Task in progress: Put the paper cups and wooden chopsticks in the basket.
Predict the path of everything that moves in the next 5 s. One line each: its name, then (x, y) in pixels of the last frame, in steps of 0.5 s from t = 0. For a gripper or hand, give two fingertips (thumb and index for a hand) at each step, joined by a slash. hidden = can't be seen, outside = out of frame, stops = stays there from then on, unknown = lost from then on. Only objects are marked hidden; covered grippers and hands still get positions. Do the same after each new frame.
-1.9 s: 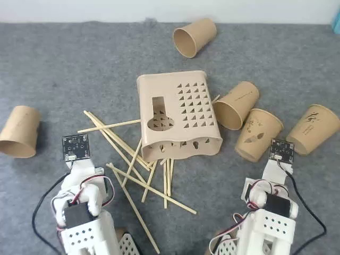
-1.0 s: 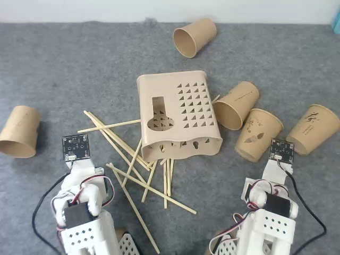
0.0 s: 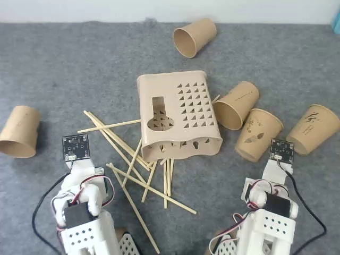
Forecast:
beige plastic basket: (178, 115) (178, 115) (178, 115) (178, 115) (183, 116) (186, 117) (186, 117) (185, 115) (179, 110) (176, 105) (176, 100)
wooden chopstick: (121, 124) (121, 124) (121, 124) (121, 124) (122, 126) (122, 125) (122, 125) (121, 124) (120, 118) (121, 113) (122, 108)
left gripper: (88, 178)/(93, 177) (88, 178)/(93, 177) (88, 178)/(93, 177) (102, 173)/(113, 171) (124, 168)/(155, 159) (137, 169)/(170, 165) (142, 164)/(175, 158) (141, 157)/(174, 152) (132, 147)/(161, 142) (135, 133)/(150, 131) (134, 114)/(141, 114)
right gripper: (271, 181)/(266, 180) (271, 181)/(266, 180) (263, 178)/(258, 178) (260, 178)/(255, 178) (260, 178)/(255, 178) (260, 178)/(255, 178) (260, 178)/(255, 178) (261, 178)/(255, 178) (262, 178)/(257, 178) stops

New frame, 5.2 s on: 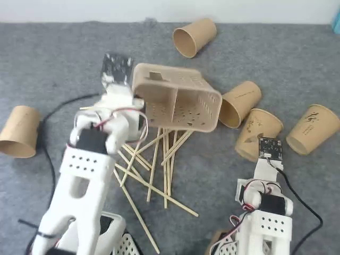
beige plastic basket: (175, 97) (162, 68) (154, 60) (147, 55) (141, 58) (135, 60) (129, 60) stops
left gripper: (130, 105)/(137, 105) (122, 63)/(129, 63) (114, 54)/(120, 53) (107, 50)/(112, 49) (101, 53)/(107, 52) (92, 54)/(98, 54) (75, 52)/(96, 47) (59, 68)/(91, 57) (46, 95)/(79, 79) (37, 120)/(71, 100) (41, 134)/(75, 115)
right gripper: (263, 178)/(258, 178) (264, 178)/(259, 177) (264, 178)/(259, 177) (264, 177)/(259, 177) (264, 177)/(259, 177) (264, 177)/(259, 177) (264, 177)/(259, 177) (264, 177)/(259, 177) (264, 177)/(259, 177) (263, 171)/(256, 170) (255, 141)/(243, 138)

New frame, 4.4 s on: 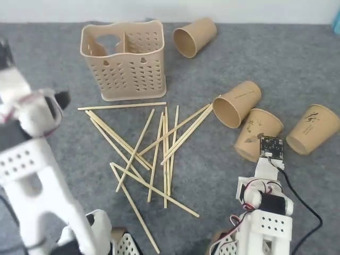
left gripper: (36, 117)/(70, 97) (40, 131)/(74, 112) (44, 145)/(79, 127) (46, 152)/(81, 134) (46, 151)/(80, 133) (46, 151)/(80, 133) (46, 151)/(81, 133) (46, 151)/(81, 133) (46, 151)/(81, 133) (45, 151)/(76, 135) (45, 150)/(73, 136)
right gripper: (264, 177)/(259, 177) (257, 147)/(246, 144) (250, 117)/(233, 112) (237, 93)/(218, 91) (211, 79)/(192, 82) (189, 64)/(169, 68) (187, 56)/(166, 56) (193, 53)/(172, 50) (192, 63)/(175, 62) (208, 76)/(195, 79) (282, 72)/(269, 74)

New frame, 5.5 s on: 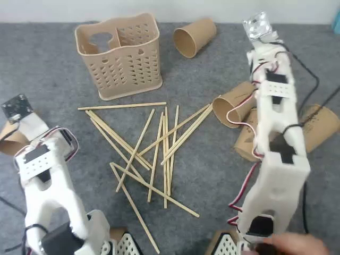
beige plastic basket: (122, 55) (122, 55) (122, 55) (122, 55) (122, 55) (122, 55) (122, 55) (122, 55) (120, 56) (115, 60) (113, 58)
left gripper: (44, 149)/(72, 135) (44, 149)/(72, 135) (54, 146)/(80, 135) (65, 142)/(89, 135) (77, 139)/(102, 134) (130, 110)/(160, 103) (144, 102)/(165, 100) (147, 100)/(166, 96) (147, 99)/(165, 96) (174, 97)/(190, 98) (176, 63)/(197, 63)
right gripper: (267, 57)/(253, 62) (258, 37)/(238, 27) (263, 52)/(246, 45) (267, 66)/(254, 63) (283, 86)/(270, 86) (295, 122)/(283, 119) (297, 139)/(284, 137) (296, 143)/(282, 141) stops
hand on the right: (244, 253)/(266, 241) (191, 251)/(198, 219) outside outside outside outside outside outside outside outside outside

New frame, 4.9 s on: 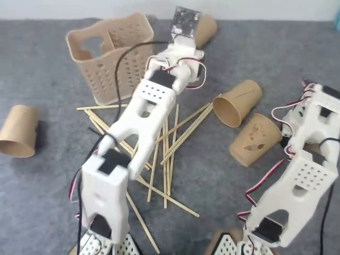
beige plastic basket: (114, 57) (113, 58) (111, 56) (110, 56) (110, 56) (110, 56) (107, 57) (98, 60) (65, 66) (56, 69) (56, 69)
left gripper: (180, 64)/(201, 65) (161, 58)/(183, 56) (142, 90)/(162, 88) (125, 81)/(146, 70) (77, 52)/(103, 32) (60, 51)/(88, 33) (61, 53)/(77, 44) (55, 56)/(62, 53) (18, 61)/(30, 55) (14, 61)/(46, 45) (73, 78)/(113, 68)

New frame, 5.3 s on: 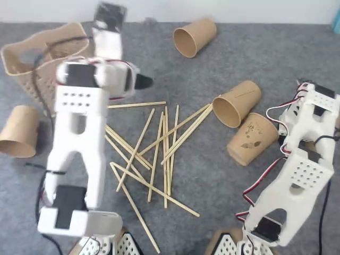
beige plastic basket: (56, 69) (56, 69) (56, 69) (57, 66) (58, 53) (60, 46) stops
brown paper cup: (194, 37) (194, 37) (194, 37) (194, 37) (194, 37) (194, 37) (194, 37) (195, 37) (195, 37) (219, 37) (249, 38)
wooden chopstick: (122, 106) (122, 106) (122, 106) (123, 104) (134, 94) (166, 84) (172, 62) (164, 60) (170, 65) (192, 69) (218, 73)
wooden chopstick: (155, 190) (155, 190) (155, 190) (154, 192) (149, 201) (141, 217) stops
wooden chopstick: (135, 150) (135, 150) (135, 150) (136, 150) (137, 152) (142, 155) stops
wooden chopstick: (156, 157) (156, 157) (156, 157) (156, 157) (157, 159) (161, 166) stops
wooden chopstick: (168, 151) (168, 151) (168, 151) (168, 153) (168, 164) (168, 177) stops
wooden chopstick: (173, 130) (173, 130) (173, 130) (173, 130) (176, 132) (187, 139) stops
left gripper: (109, 88)/(153, 82) (125, 110)/(153, 103) (133, 106)/(154, 96) (141, 109)/(151, 103) (154, 109)/(159, 107) (172, 109)/(176, 109) (165, 85)/(170, 86) (159, 85)/(164, 85) (163, 91)/(168, 92) (180, 93)/(184, 94) (199, 93)/(202, 95)

